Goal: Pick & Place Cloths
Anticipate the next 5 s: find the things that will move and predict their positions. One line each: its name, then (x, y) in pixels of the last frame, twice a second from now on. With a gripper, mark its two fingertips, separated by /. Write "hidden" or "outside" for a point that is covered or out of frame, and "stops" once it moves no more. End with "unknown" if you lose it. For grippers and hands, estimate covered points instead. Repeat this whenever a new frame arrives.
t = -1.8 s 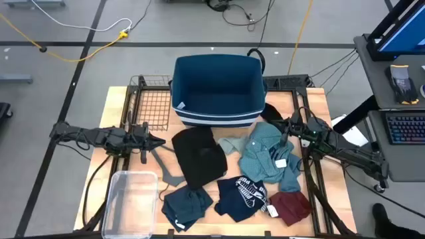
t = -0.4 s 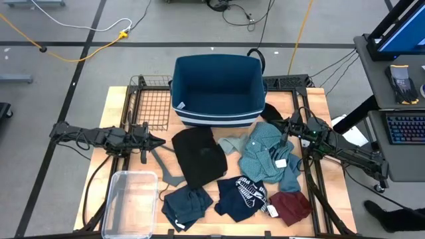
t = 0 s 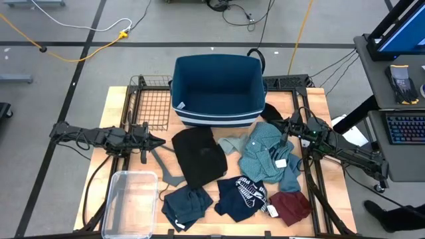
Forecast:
robot's left gripper: (166, 142)/(166, 142) (166, 142)/(166, 142) (166, 142)/(166, 142) (166, 142)/(166, 142) (166, 142)/(166, 142) (166, 142)/(166, 142) (166, 142)/(166, 142) (165, 137)/(166, 138) (161, 128)/(161, 129) (159, 119)/(159, 119) (160, 123)/(160, 124)
robot's right gripper: (271, 122)/(271, 122) (271, 122)/(271, 122) (271, 122)/(271, 122) (271, 122)/(271, 122) (271, 122)/(271, 122) (271, 122)/(271, 122) (271, 121)/(271, 121) (273, 113)/(273, 113) (277, 109)/(277, 109) stops

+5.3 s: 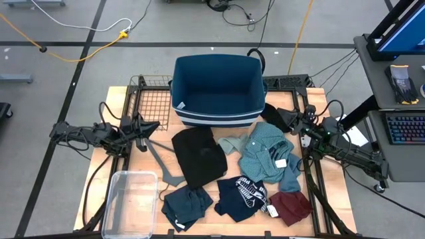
robot's right gripper: (277, 109)/(277, 109) (286, 114)/(286, 114) (276, 122)/(276, 122) (273, 124)/(273, 124) (283, 115)/(283, 115) (283, 111)/(289, 107) (285, 119)/(294, 114) (280, 117)/(290, 115) (278, 118)/(288, 117) (275, 117)/(284, 117) (276, 122)/(283, 122)

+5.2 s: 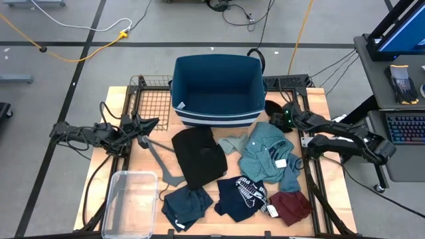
black sock: (276, 115) (278, 106) (281, 92) (290, 81) (284, 112) (263, 126) (242, 140) (230, 152) (230, 162) (230, 156) (228, 140)
robot's left gripper: (159, 119)/(159, 120) (158, 118)/(159, 119) (154, 114)/(154, 115) (150, 111)/(150, 112) (149, 115)/(149, 115) (148, 114)/(148, 114) (146, 113)/(146, 113) (146, 112)/(145, 112) (156, 116)/(155, 117) (180, 128)/(180, 129) (201, 130)/(199, 138)
robot's right gripper: (279, 121)/(282, 122) (276, 110)/(276, 110) (286, 85)/(286, 85) (298, 72)/(298, 72) (288, 104)/(288, 104) (262, 125)/(262, 125) (236, 142)/(235, 142) (227, 152)/(227, 152) (231, 167)/(231, 167) (228, 153)/(228, 153) (215, 140)/(215, 140)

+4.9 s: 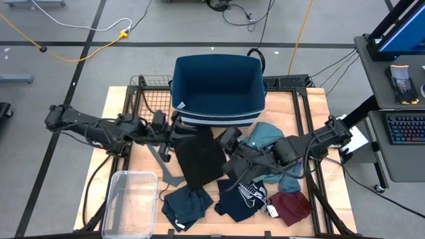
black sock: (230, 143) (222, 131) (216, 131) (213, 130) (210, 129) (209, 129) (207, 130) (202, 130) (183, 130) (164, 131) (154, 149)
robot's left gripper: (198, 131)/(197, 136) (201, 131)/(198, 144) (200, 133)/(198, 149) (200, 125)/(203, 139) (194, 125)/(199, 140) (196, 121)/(202, 136) (199, 124)/(202, 131) (199, 125)/(200, 125) (181, 115)/(181, 115) (164, 126)/(164, 126) (150, 154)/(150, 154)
robot's right gripper: (218, 141)/(218, 141) (213, 133)/(213, 133) (208, 133)/(208, 133) (201, 133)/(201, 133) (201, 129)/(201, 129) (198, 133)/(198, 132) (197, 135)/(196, 135) (201, 130)/(201, 127) (210, 126)/(210, 119) (216, 122)/(218, 115) (219, 137)/(221, 128)

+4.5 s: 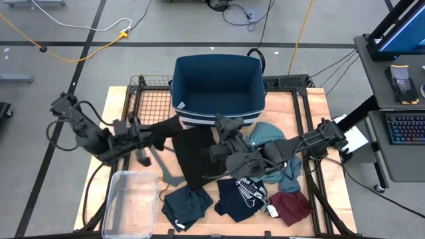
black sock: (164, 131) (154, 149) (155, 156) (155, 173) (143, 189) (130, 194) (130, 194) (134, 199) (136, 203) (139, 207) (139, 209)
robot's left gripper: (164, 126)/(164, 126) (150, 154)/(150, 154) (155, 159)/(155, 159) (159, 173)/(159, 173) (140, 200)/(140, 200) (132, 191)/(132, 191) (134, 192)/(134, 192) (138, 192)/(138, 192) (134, 193)/(138, 194) (131, 193)/(140, 197) (141, 184)/(148, 188)
robot's right gripper: (216, 122)/(218, 115) (219, 137)/(221, 128) (229, 146)/(230, 135) (237, 149)/(238, 138) (239, 151)/(240, 140) (239, 154)/(240, 142) (239, 153)/(240, 142) (239, 153)/(239, 142) (239, 153)/(239, 142) (239, 154)/(239, 142) (242, 158)/(242, 147)

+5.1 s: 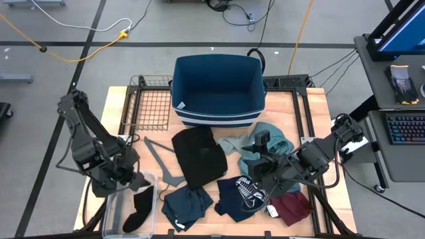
robot's left gripper: (146, 179)/(152, 183) (155, 155)/(157, 163) (155, 144)/(158, 155) stops
robot's right gripper: (244, 160)/(243, 149) (263, 174)/(263, 162) (277, 188)/(281, 178) (293, 175)/(299, 168) (294, 174)/(301, 169) (290, 175)/(297, 171) (286, 175)/(293, 171) (283, 179)/(290, 175) (284, 180)/(291, 176) (283, 179)/(285, 178) (283, 180)/(283, 180)

